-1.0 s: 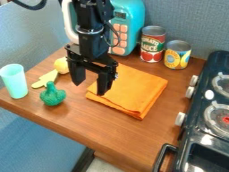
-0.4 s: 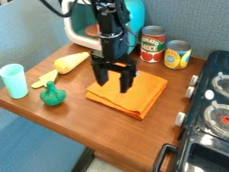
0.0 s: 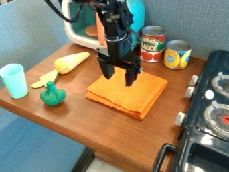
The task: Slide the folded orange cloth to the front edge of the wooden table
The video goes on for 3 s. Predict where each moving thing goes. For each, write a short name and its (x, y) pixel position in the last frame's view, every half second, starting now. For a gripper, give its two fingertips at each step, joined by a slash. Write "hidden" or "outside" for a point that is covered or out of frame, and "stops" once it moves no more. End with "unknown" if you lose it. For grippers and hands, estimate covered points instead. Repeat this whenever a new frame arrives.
folded orange cloth: (127, 90) (127, 90) (126, 92) (122, 99) (109, 127) (110, 127) (111, 127)
black robot gripper: (108, 79)/(128, 86) (115, 83)/(134, 89) (113, 86)/(133, 92) (104, 100)/(125, 107) (88, 126)/(111, 135) (91, 125)/(113, 134) (98, 112)/(120, 118)

